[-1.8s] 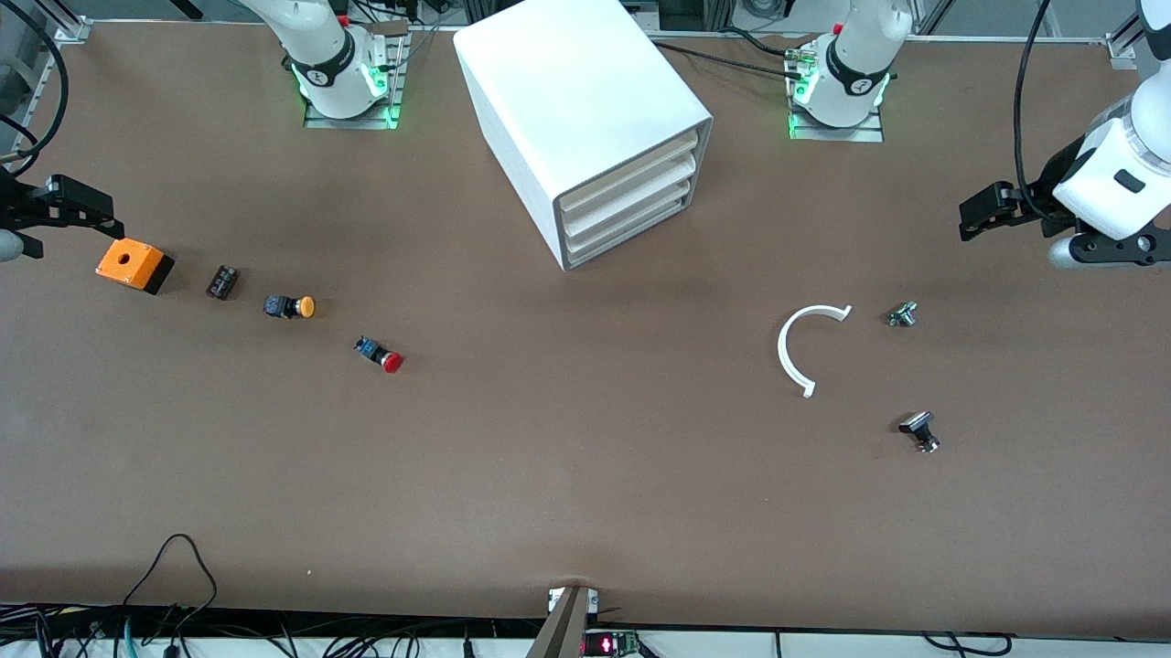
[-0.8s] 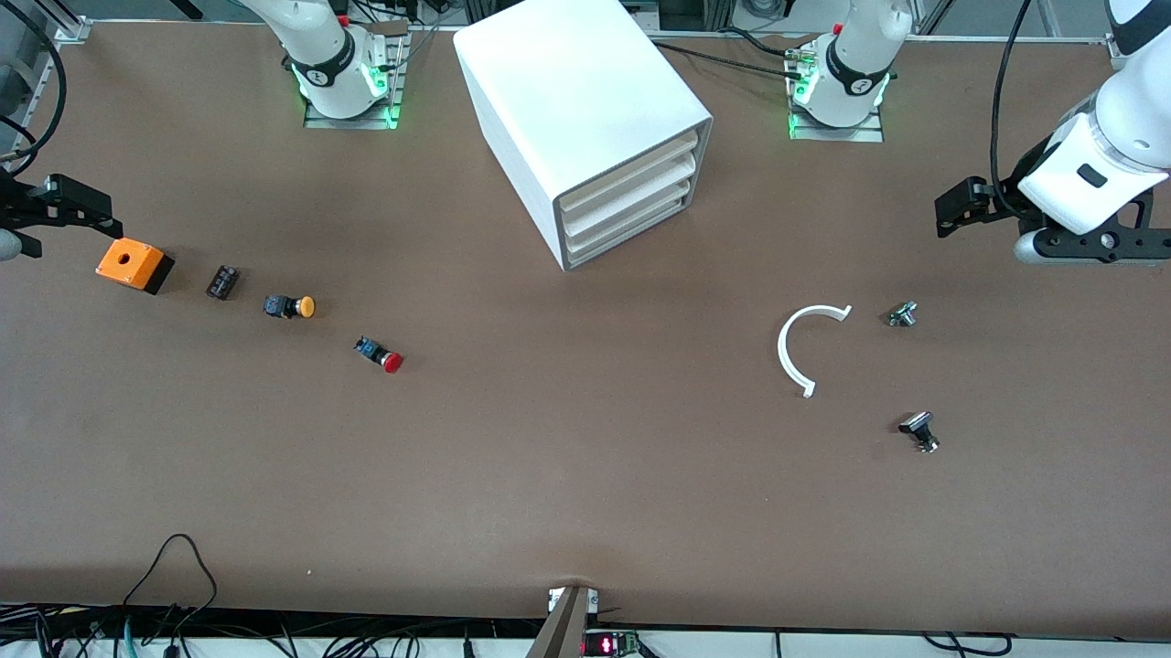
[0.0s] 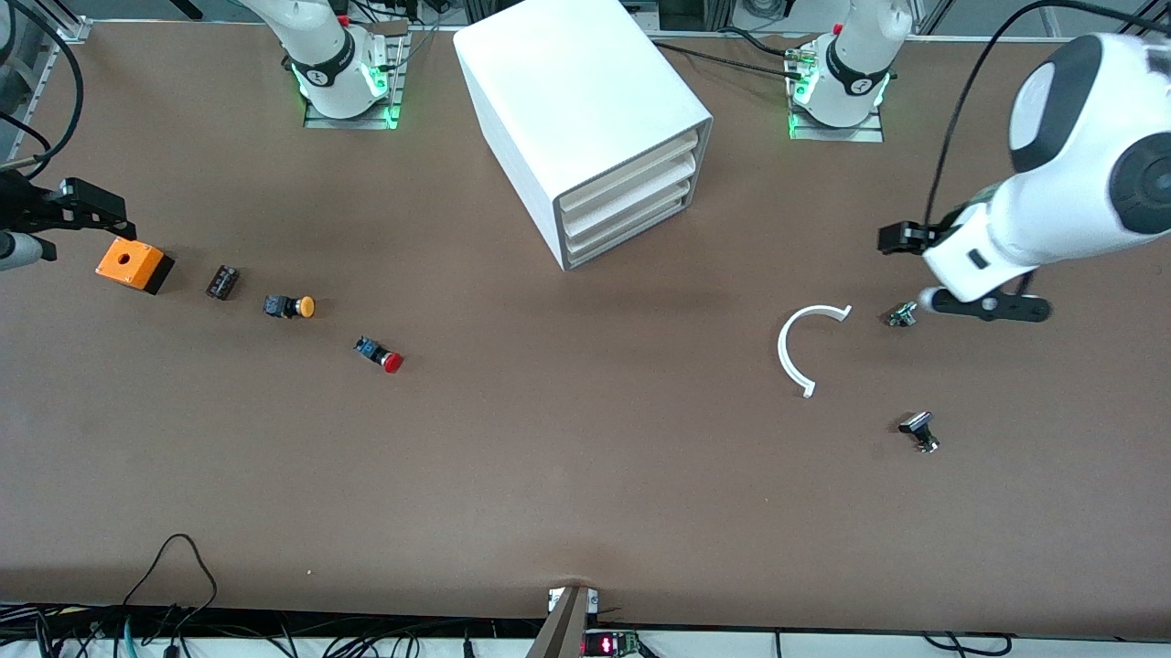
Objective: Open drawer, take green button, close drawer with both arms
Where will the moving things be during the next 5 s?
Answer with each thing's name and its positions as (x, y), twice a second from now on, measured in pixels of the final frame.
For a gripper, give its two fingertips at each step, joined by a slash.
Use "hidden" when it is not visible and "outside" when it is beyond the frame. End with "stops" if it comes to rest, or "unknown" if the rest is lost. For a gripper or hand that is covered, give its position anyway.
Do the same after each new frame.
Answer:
white bottom drawer: (589, 177) (589, 177) (589, 177) (589, 177) (589, 177) (589, 177) (589, 177) (589, 177) (589, 178) (591, 180) (616, 212)
robot's left gripper: (888, 248)/(953, 253) (773, 213)/(816, 225) (718, 217)/(743, 226) (669, 219)/(686, 227) (641, 215)/(653, 229) (644, 218)/(651, 228) (643, 209)/(651, 219) (645, 196)/(652, 205) (643, 192)/(648, 198) (648, 203)/(650, 205) (675, 241)/(676, 243)
robot's right gripper: (57, 252)/(131, 234) (116, 275)/(181, 254) (114, 277)/(178, 251) (116, 278)/(180, 250) (141, 282)/(200, 247) (155, 281)/(210, 243) (198, 286)/(250, 244) (271, 303)/(318, 257) (297, 311)/(347, 265) (301, 314)/(353, 266) (334, 326)/(380, 272)

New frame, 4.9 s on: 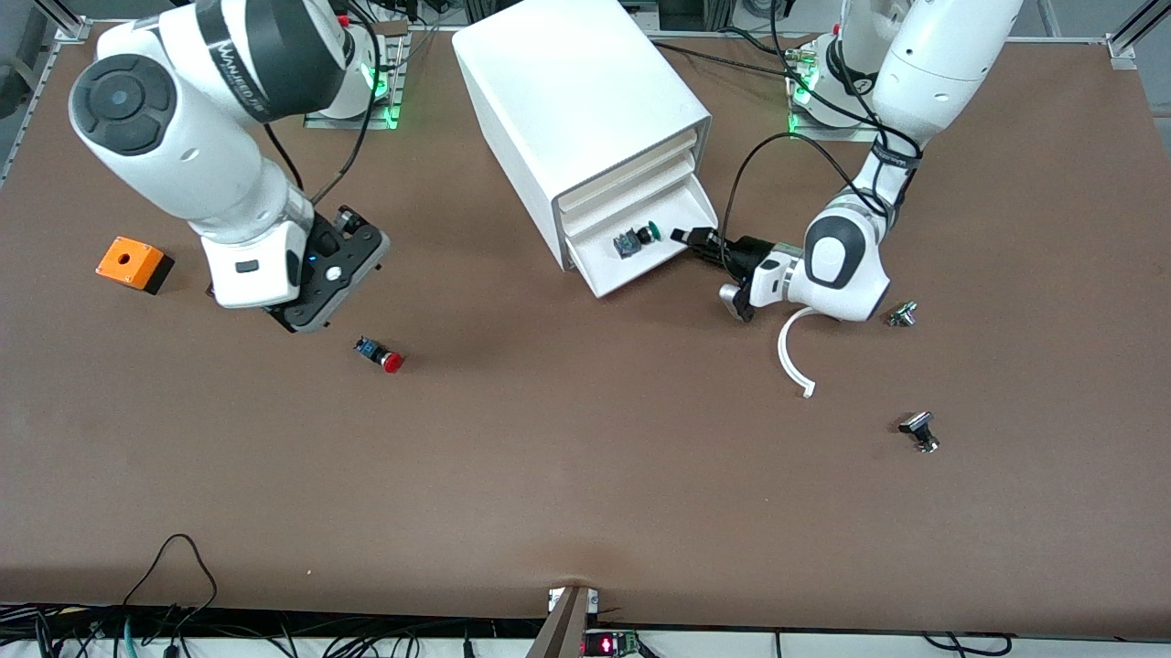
white bottom drawer: (613, 208) (634, 240) stops
green push button: (637, 239) (656, 275) (657, 276) stops
robot's left gripper: (671, 236)/(673, 238) (687, 274)/(692, 278) (722, 291)/(743, 306) (836, 274)/(886, 293) (932, 223)/(1002, 240) (956, 229)/(1031, 239) (962, 232)/(1038, 240) (981, 241)/(1057, 243) (1008, 244)/(1085, 241) (985, 236)/(1062, 236) (988, 238)/(1065, 238)
robot's right gripper: (325, 321)/(372, 269) (422, 343)/(442, 279) (551, 310)/(546, 250) (641, 268)/(620, 217) (651, 297)/(631, 251) (654, 303)/(634, 260) (657, 310)/(638, 269) (656, 306)/(643, 277) (655, 302)/(645, 282) (664, 294)/(655, 276) (667, 280)/(662, 260)

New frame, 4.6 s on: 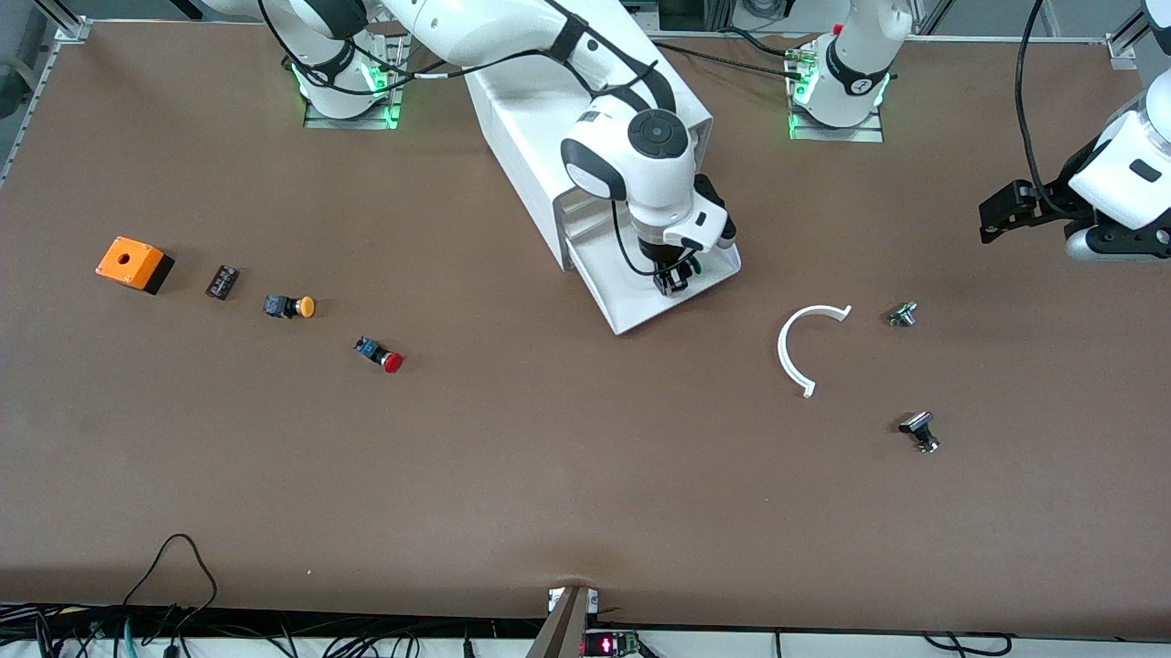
green push button: (675, 272) (661, 283) (546, 376) (456, 386) (369, 390) (281, 395) (275, 383) (270, 372) stops
robot's left gripper: (985, 237)/(1062, 237) (988, 238)/(1065, 238) (989, 239)/(1066, 238) (983, 246)/(1061, 247) (966, 248)/(1043, 251) (950, 254)/(1026, 259) (871, 275)/(937, 269) (790, 309)/(843, 296) (718, 326)/(762, 307) (683, 329)/(724, 309) (675, 312)/(717, 295)
robot's right gripper: (668, 292)/(660, 273) (646, 297)/(643, 275) (511, 394)/(520, 370) (383, 433)/(399, 412) (300, 439)/(314, 418) (254, 403)/(264, 382) (236, 379)/(246, 352) (233, 393)/(249, 348) (229, 402)/(252, 347) (257, 387)/(289, 329) (260, 356)/(317, 317)

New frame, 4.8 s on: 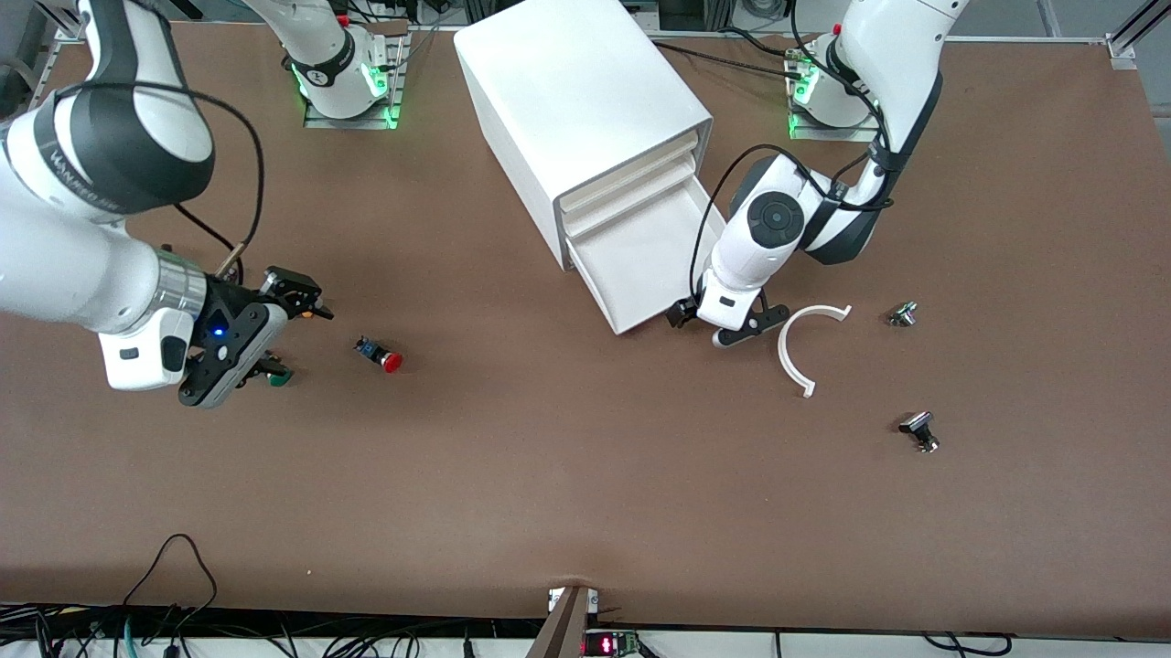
white bottom drawer: (635, 241) (619, 218) (602, 196) (589, 177) stops
robot's left gripper: (677, 322)/(719, 304) (658, 292)/(699, 274) (638, 248)/(678, 228) (627, 230)/(667, 209) (649, 257)/(689, 235) (743, 290)/(794, 278) (890, 266)/(954, 264) (965, 199)/(1040, 198) (967, 203)/(1042, 201) (982, 222)/(1056, 219) (989, 230)/(1065, 227)
robot's right gripper: (280, 367)/(325, 317) (197, 335)/(262, 305) (67, 269)/(144, 252) (26, 231)/(106, 216) (33, 216)/(110, 194) (3, 184)/(83, 166) (11, 182)/(89, 165) (28, 184)/(104, 166) (51, 187)/(126, 165) stops

